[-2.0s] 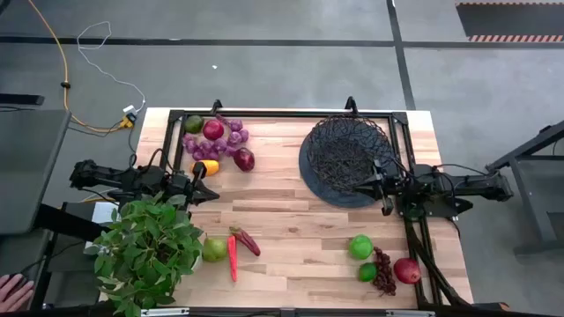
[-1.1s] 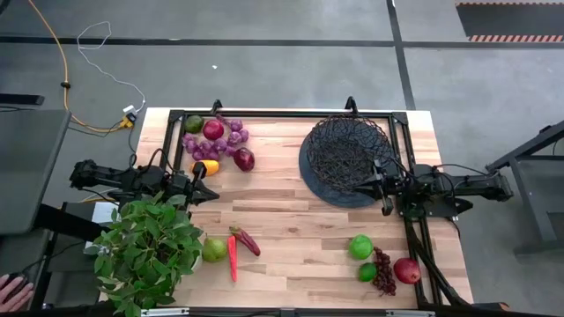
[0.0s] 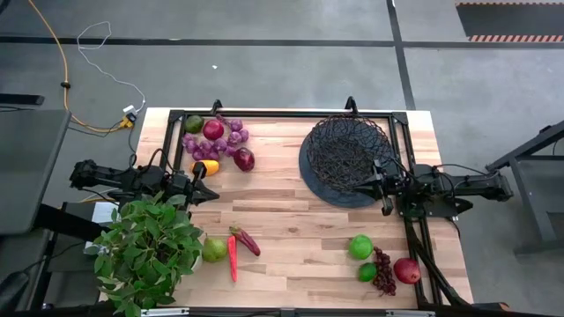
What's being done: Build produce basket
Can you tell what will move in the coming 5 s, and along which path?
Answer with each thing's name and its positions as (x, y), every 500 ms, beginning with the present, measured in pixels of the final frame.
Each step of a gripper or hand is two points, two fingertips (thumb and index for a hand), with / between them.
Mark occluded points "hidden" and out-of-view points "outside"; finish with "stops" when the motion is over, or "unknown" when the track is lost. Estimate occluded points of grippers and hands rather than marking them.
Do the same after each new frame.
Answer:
human hand: outside outside outside outside outside outside (17, 295)/(11, 281) (28, 292)/(27, 281) (34, 290)/(36, 280) stops

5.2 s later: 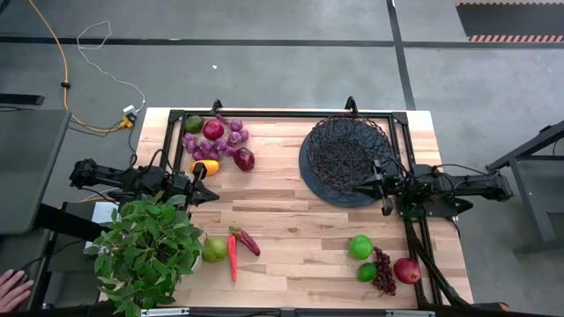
robot's left gripper: (219, 199)/(219, 199) (219, 199)/(219, 199) (219, 199)/(219, 199) (219, 199)/(219, 199) (219, 199)/(219, 199) (219, 199)/(219, 199) (219, 199)/(219, 199) (219, 199)/(219, 199) (218, 195)/(218, 195) (223, 157)/(224, 163) (226, 151)/(230, 165)

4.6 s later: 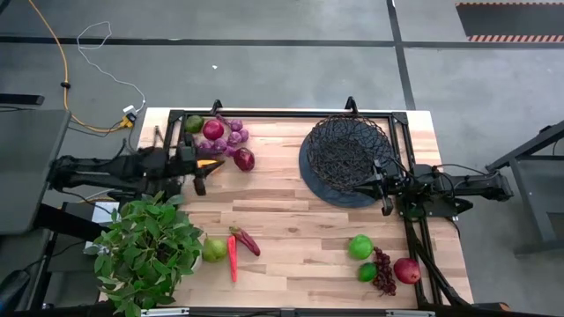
robot's left gripper: (224, 153)/(226, 161) (227, 153)/(231, 167) (230, 156)/(232, 170) (228, 162)/(228, 176) stops
robot's right gripper: (354, 188)/(354, 188) (354, 188)/(354, 188) (354, 188)/(354, 188) (364, 166)/(364, 166) (359, 169)/(358, 157) (352, 181)/(349, 163) (355, 219)/(355, 203) (366, 238)/(375, 224) (360, 252)/(370, 237) (357, 255)/(366, 237) (355, 258)/(366, 240)

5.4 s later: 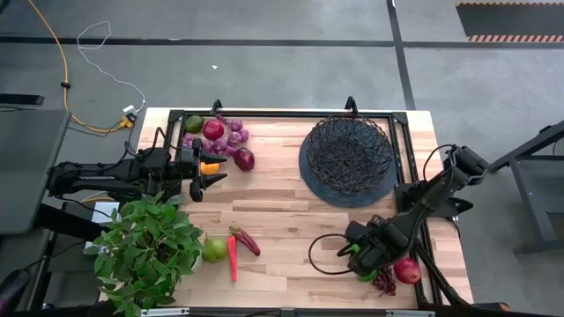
green apple: (360, 247) (357, 247) (357, 248) (357, 247) (356, 246) (353, 247) (339, 246) (335, 214) (332, 182) (334, 168) (350, 132)
robot's right gripper: (355, 257)/(364, 239) (356, 252)/(368, 232) (357, 257)/(368, 238) (355, 257)/(368, 240) (350, 254)/(363, 237) (354, 251)/(365, 237) (326, 256)/(328, 237) (323, 206)/(326, 185) (333, 189)/(336, 168) (332, 187)/(336, 166) (342, 139)/(357, 128)

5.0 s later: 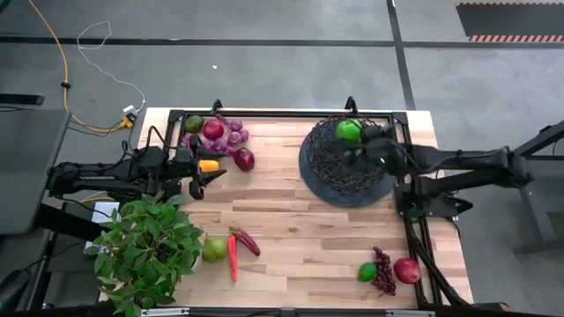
green apple: (350, 132) (349, 134) (343, 136) (341, 137) stops
robot's right gripper: (342, 139)/(357, 128) (343, 140)/(358, 134) (339, 142)/(355, 138) (338, 143)/(353, 137) (338, 143)/(356, 136) (332, 138)/(349, 126) (326, 165)/(335, 146) (328, 166)/(336, 146) (327, 176)/(331, 156) (348, 223)/(353, 206) (375, 256)/(391, 242)

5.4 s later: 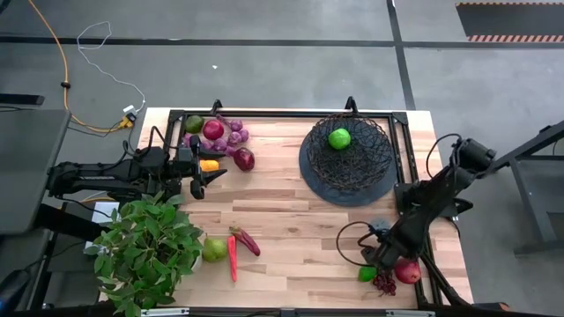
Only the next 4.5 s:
dark red grape bunch: (383, 273) (383, 273) (383, 273) (383, 271) (383, 269) (378, 245) (356, 209) (330, 181) (327, 171) (328, 173)
robot's left gripper: (227, 156)/(228, 171) (227, 156)/(228, 171) (227, 156)/(228, 170) (227, 156)/(228, 171) (227, 156)/(228, 170) (227, 156)/(228, 170) (226, 155)/(227, 170) (226, 153)/(226, 168) (233, 156)/(231, 172) (238, 158)/(236, 174)
robot's right gripper: (373, 257)/(392, 246) (378, 254)/(394, 245) (383, 252)/(390, 248) (387, 249)/(388, 249) (385, 247)/(385, 247) (373, 230)/(373, 230) (354, 202)/(354, 202) (323, 168)/(323, 168) (324, 161)/(324, 161) (324, 161)/(324, 161)

